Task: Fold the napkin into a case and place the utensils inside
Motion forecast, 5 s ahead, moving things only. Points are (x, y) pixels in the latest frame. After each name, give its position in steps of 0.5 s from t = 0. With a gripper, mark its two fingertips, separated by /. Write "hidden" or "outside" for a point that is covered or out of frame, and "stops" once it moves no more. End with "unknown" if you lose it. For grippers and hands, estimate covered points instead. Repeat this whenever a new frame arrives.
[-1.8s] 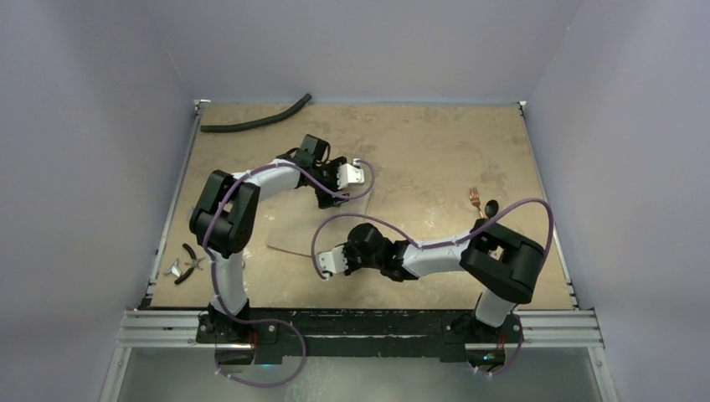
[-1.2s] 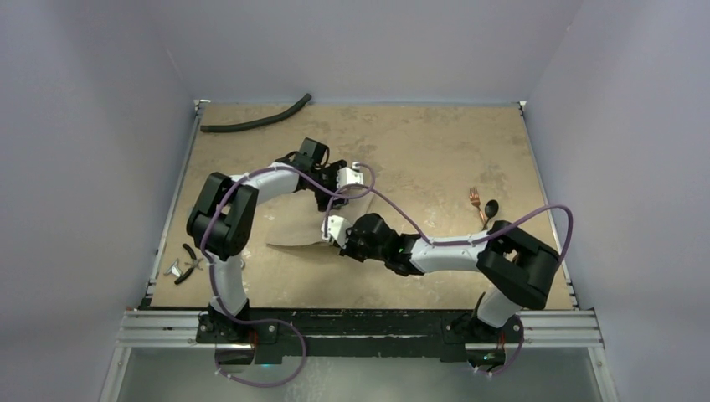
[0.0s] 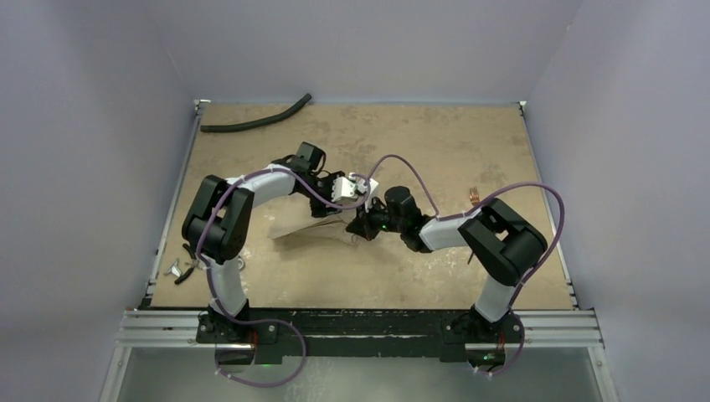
beige cloth napkin: (314, 217) (310, 222) (306, 227) (302, 232) (302, 232) (302, 232) (302, 232) (303, 229) stops
robot's left gripper: (337, 199)/(335, 218) (328, 200)/(329, 223) (321, 150)/(330, 178) (305, 205)/(315, 233) (302, 212)/(315, 238) (310, 208)/(325, 235) (299, 207)/(313, 232) (293, 197)/(305, 223) (292, 178)/(303, 207) (275, 191)/(281, 224) (273, 233)/(270, 265)

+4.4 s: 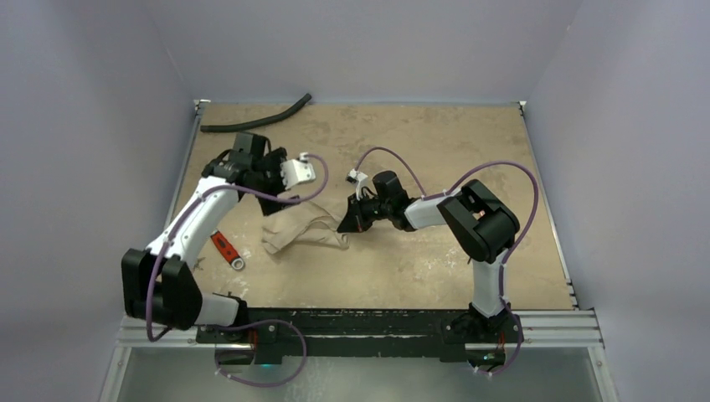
beige cloth napkin: (304, 225) (304, 225) (304, 225) (305, 225) (306, 224) (306, 224) (306, 224) (306, 224) (310, 223) (315, 220) (319, 220)
robot's left gripper: (275, 175)/(284, 207) (272, 235)/(268, 269) (277, 225)/(275, 250) (277, 228)/(277, 231) (278, 204)/(278, 206) (280, 210)/(280, 211) (271, 179)/(282, 199) (281, 200)/(289, 218) (280, 195)/(287, 211) (280, 195)/(286, 211) (281, 182)/(291, 203)
robot's right gripper: (339, 230)/(339, 230) (339, 230)/(339, 230) (340, 231)/(340, 231) (340, 231)/(340, 231) (341, 232)/(341, 232) (341, 232)/(341, 232) (341, 233)/(342, 233) (341, 233)/(342, 233) (334, 235)/(346, 226) (353, 215)/(360, 211) (345, 195)/(345, 195)

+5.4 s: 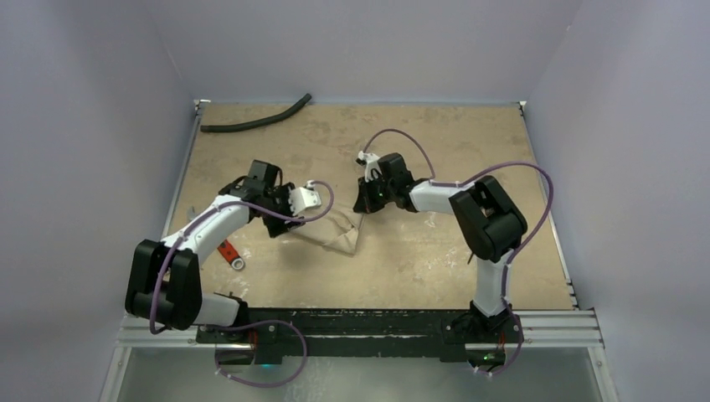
beige cloth napkin: (325, 223) (330, 224) (334, 226) (338, 226) (336, 224) (336, 224) (336, 224) (336, 224) (336, 224) (342, 225) (357, 227)
robot's left gripper: (283, 210)/(289, 230) (302, 195)/(306, 212) (308, 163)/(315, 190) (331, 227)/(335, 255) (338, 237)/(343, 262) (337, 253)/(337, 255) (331, 254)/(332, 256) (327, 260)/(327, 262) (326, 262)/(326, 264) (324, 261)/(324, 263) (319, 239)/(316, 259)
robot's right gripper: (355, 209)/(355, 209) (357, 251)/(357, 251) (349, 228)/(349, 228) (353, 231)/(353, 231) (355, 238)/(355, 238) (353, 238)/(353, 238) (353, 237)/(353, 237) (352, 237)/(352, 237) (347, 216)/(347, 216) (334, 204)/(334, 204) (375, 211)/(375, 211)

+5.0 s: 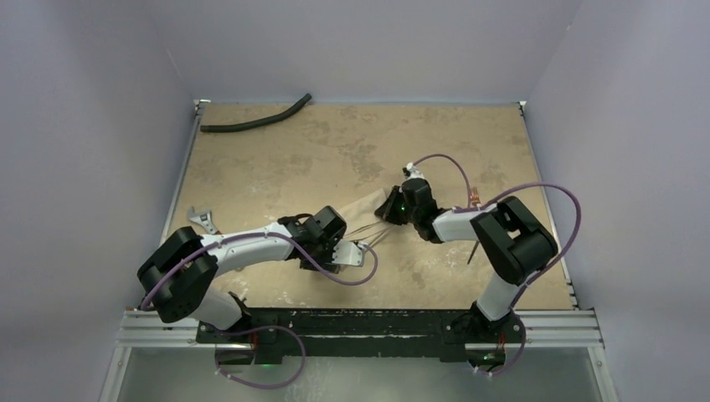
beige cloth napkin: (358, 228) (361, 230) (356, 229) (352, 229) (350, 231) (349, 234) (346, 238) stops
robot's left gripper: (319, 237)/(315, 261) (316, 209)/(322, 244) (295, 214)/(303, 224) (297, 226)/(303, 233) (300, 228)/(305, 235) (301, 240)/(303, 249) (303, 223)/(306, 231) (314, 240)/(316, 246) (307, 229)/(308, 236) (308, 213)/(310, 221) (295, 216)/(298, 222)
robot's right gripper: (377, 211)/(377, 211) (369, 194)/(369, 194) (321, 224)/(321, 224) (325, 237)/(325, 237) (321, 242)/(321, 242) (320, 248)/(320, 248) (322, 254)/(322, 254) (319, 257)/(319, 257) (318, 258)/(318, 258) (319, 245)/(320, 244) (300, 245)/(300, 245)

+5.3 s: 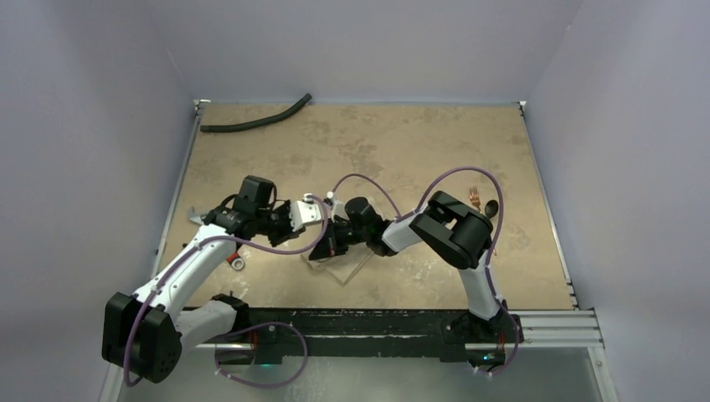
beige cloth napkin: (346, 242) (346, 242) (346, 242) (351, 240) (358, 236) (364, 231) (362, 233) (359, 234) stops
robot's left gripper: (298, 229)/(299, 236) (313, 244)/(313, 249) (320, 252)/(319, 257) (318, 261)/(317, 265) (317, 248)/(317, 250) (316, 227)/(313, 232) (323, 200)/(317, 222) (326, 245)/(314, 264) (336, 251)/(325, 265) (331, 259)/(330, 260) (324, 257)/(323, 258)
robot's right gripper: (310, 257)/(310, 257) (314, 241)/(315, 241) (317, 232)/(317, 232) (323, 233)/(324, 233) (361, 200)/(361, 200) (376, 213)/(376, 213) (363, 201)/(363, 201) (337, 212)/(337, 212) (338, 215)/(338, 215) (345, 227)/(345, 227) (347, 228)/(347, 228)

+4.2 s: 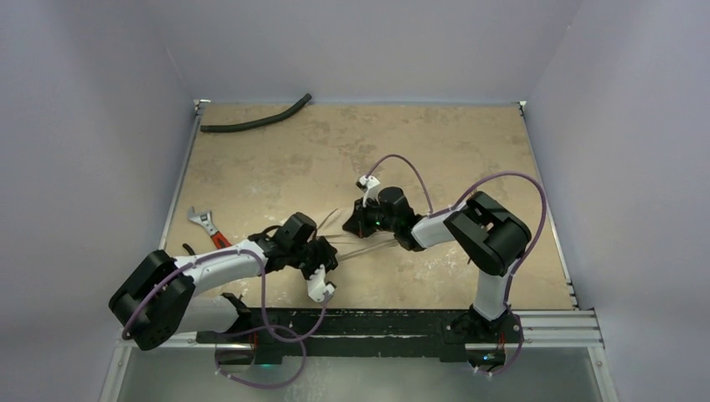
robot's left gripper: (337, 253)/(327, 263) (330, 257)/(329, 258) (321, 261)/(320, 262) (319, 261)/(312, 271) (322, 260)/(309, 277) (330, 257)/(317, 271) (333, 255)/(321, 265) (323, 259)/(317, 265) (326, 255)/(316, 264) (328, 247)/(315, 255) (328, 252)/(319, 259)
robot's right gripper: (343, 226)/(343, 226) (346, 229)/(346, 229) (344, 231)/(347, 227) (340, 211)/(359, 196) (338, 207)/(338, 207) (330, 240)/(330, 240) stops

